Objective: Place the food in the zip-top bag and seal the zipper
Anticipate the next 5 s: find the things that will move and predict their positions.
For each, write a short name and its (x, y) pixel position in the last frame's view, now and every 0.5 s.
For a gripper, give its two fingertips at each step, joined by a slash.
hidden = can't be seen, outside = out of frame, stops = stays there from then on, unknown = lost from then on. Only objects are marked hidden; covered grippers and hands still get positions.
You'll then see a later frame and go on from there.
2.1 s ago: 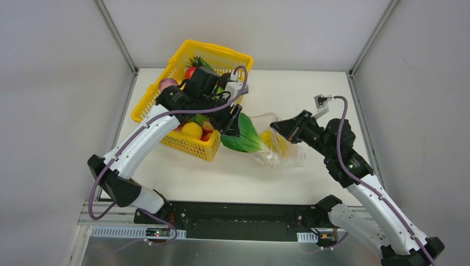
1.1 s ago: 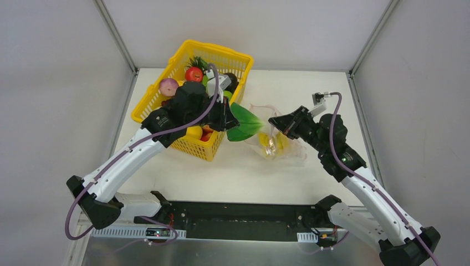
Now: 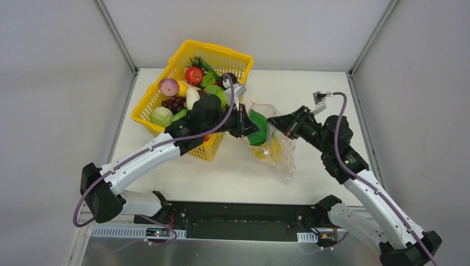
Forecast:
clear zip-top bag: (272, 140) (277, 144) (280, 145) (282, 144) (277, 144) (268, 145) (249, 152) (256, 148) (257, 146) (259, 143) (265, 137)
green bok choy: (258, 132) (265, 132) (277, 136) (283, 137) (280, 137) (273, 138) (254, 143) (260, 137) (263, 134) (263, 131) (271, 124)
yellow banana bunch: (267, 150) (272, 150) (271, 150) (273, 148) (269, 148) (262, 149) (245, 155) (250, 152) (251, 151) (253, 149) (261, 142)
robot's left gripper: (260, 128)/(260, 128) (267, 129)/(267, 129) (280, 127)/(282, 128) (292, 126)/(294, 126) (282, 126)/(293, 130) (261, 120)/(279, 128) (253, 115)/(272, 126) (254, 110)/(271, 120) (245, 105)/(264, 118) (237, 116)/(249, 121) (252, 104)/(259, 107)
robot's right gripper: (268, 119)/(268, 119) (271, 120)/(271, 120) (272, 120)/(272, 120) (281, 113)/(281, 113) (282, 112)/(282, 112) (275, 109)/(275, 109) (275, 117)/(275, 117) (279, 118)/(279, 118) (279, 118)/(279, 118) (276, 120)/(276, 120) (282, 105)/(282, 105)

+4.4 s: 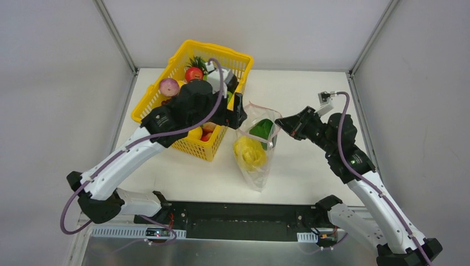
clear zip-top bag: (257, 145) (263, 139) (267, 136) stops
green bok choy: (261, 133) (269, 126) stops
yellow banana bunch: (250, 151) (259, 144) stops
white radish with leaves: hidden hidden (193, 103) (193, 103) (193, 103) (194, 103) (196, 100) (208, 104) (234, 122) (243, 134) (247, 132)
robot's left gripper: (227, 108)/(247, 116) (253, 110)/(253, 110) (237, 110)/(257, 115) (204, 99)/(227, 104) (187, 110)/(211, 113) (187, 102)/(204, 102) (188, 103)/(200, 102) (203, 99)/(213, 99) (237, 121)/(244, 125) (241, 135)/(248, 140) (245, 130)/(253, 135)
robot's right gripper: (276, 120)/(277, 120) (281, 106)/(281, 106) (279, 117)/(279, 117) (279, 117)/(279, 117) (279, 117)/(279, 117) (277, 118)/(277, 118) stops

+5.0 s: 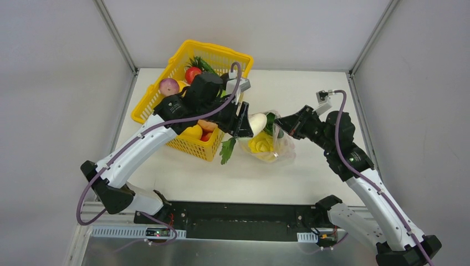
white radish with leaves: (248, 131) (251, 110) (260, 109) (262, 110) (255, 122) (249, 144) (248, 146) (247, 148) (248, 150) (249, 148) (251, 141)
robot's left gripper: (245, 129)/(253, 134) (246, 110)/(254, 116) (257, 100)/(267, 104) (255, 108)/(268, 111) (249, 109)/(264, 113) (239, 104)/(260, 113) (238, 103)/(254, 116) (227, 128)/(241, 137) (235, 131)/(244, 137) (239, 140)/(243, 143) (237, 121)/(237, 121)
robot's right gripper: (275, 120)/(275, 120) (274, 118)/(274, 118) (273, 118)/(273, 118) (271, 115)/(271, 115) (271, 111)/(271, 111) (272, 111)/(272, 111) (271, 112)/(271, 112) (271, 113)/(271, 113) (269, 114)/(269, 114) (269, 116)/(269, 116) (274, 116)/(274, 117)

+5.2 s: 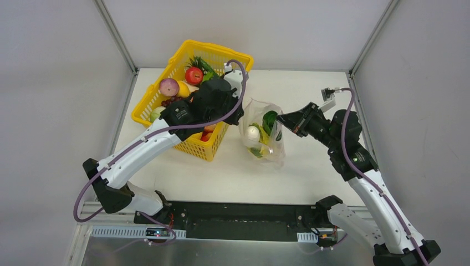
green bok choy: (271, 125) (266, 121) (277, 119) (268, 120) (262, 121) (261, 123) (261, 123) (260, 126) stops
yellow banana bunch: (258, 140) (247, 136) (262, 136) (255, 135) (249, 137) (249, 139) (250, 140) (251, 144) (256, 148) stops
white radish with leaves: (253, 136) (254, 136) (262, 132) (259, 136) (253, 137) (253, 139) (253, 141) (254, 144) (258, 148) stops
robot's left gripper: (243, 112)/(243, 112) (262, 103)/(262, 103) (255, 99)/(255, 99) (256, 103)/(256, 103) (246, 106)/(249, 107) (225, 97)/(245, 104) (180, 94)/(205, 94) (162, 88)/(186, 85) (156, 87)/(178, 83) (162, 88)/(177, 84) (184, 84)/(200, 84)
robot's right gripper: (277, 116)/(277, 116) (283, 113)/(283, 113) (283, 106)/(283, 106) (280, 112)/(280, 112) (275, 110)/(275, 110) (274, 111)/(274, 111) (273, 113)/(273, 113) stops

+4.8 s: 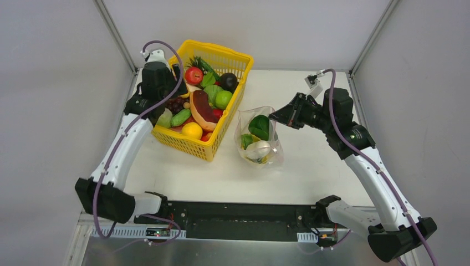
purple onion: hidden hidden (258, 121) (251, 128) (247, 133) stops
robot's left gripper: (168, 86)/(184, 83) (223, 96)/(236, 102) (252, 114)/(261, 127) (246, 109)/(262, 127) (216, 96)/(238, 110) (174, 99)/(199, 99) (149, 111)/(173, 107) (151, 113)/(173, 110) (171, 63)/(194, 60) (182, 70)/(202, 69) (186, 73)/(205, 72)

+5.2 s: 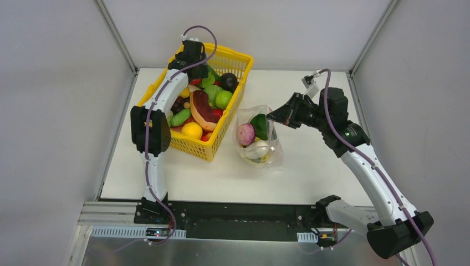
clear zip-top bag: (259, 137) (259, 137) (259, 137) (259, 137) (260, 137) (261, 137) (262, 137) (265, 136) stops
green bok choy: (261, 128) (261, 128) (261, 128) (261, 128) (261, 128) (263, 127) (266, 127) (269, 126) stops
yellow banana bunch: (256, 148) (256, 148) (256, 148) (256, 148) (257, 148) (258, 148) (260, 149) (263, 149) stops
purple onion: (246, 134) (246, 134) (246, 134) (246, 134) (246, 134) (247, 134) (248, 134) (251, 133) (257, 132) stops
red tomato: (194, 77) (193, 75) (200, 73) (226, 97) (250, 117) (255, 121) (261, 126) (268, 129) (276, 130) stops
robot's left gripper: (188, 75)/(203, 74) (187, 76)/(202, 75) (189, 75)/(206, 74) (219, 92)/(232, 99) (251, 114)/(262, 126) (251, 112)/(266, 129) (252, 120)/(258, 127) (265, 124)/(269, 129) (262, 122)/(271, 131) (222, 86)/(244, 96) (198, 77)/(218, 80)
robot's right gripper: (267, 115)/(268, 115) (268, 115)/(268, 115) (268, 115)/(268, 115) (268, 115)/(268, 115) (268, 115)/(269, 115) (270, 114)/(270, 114) (274, 112)/(274, 112) (273, 113)/(273, 113) (278, 112)/(278, 112) stops

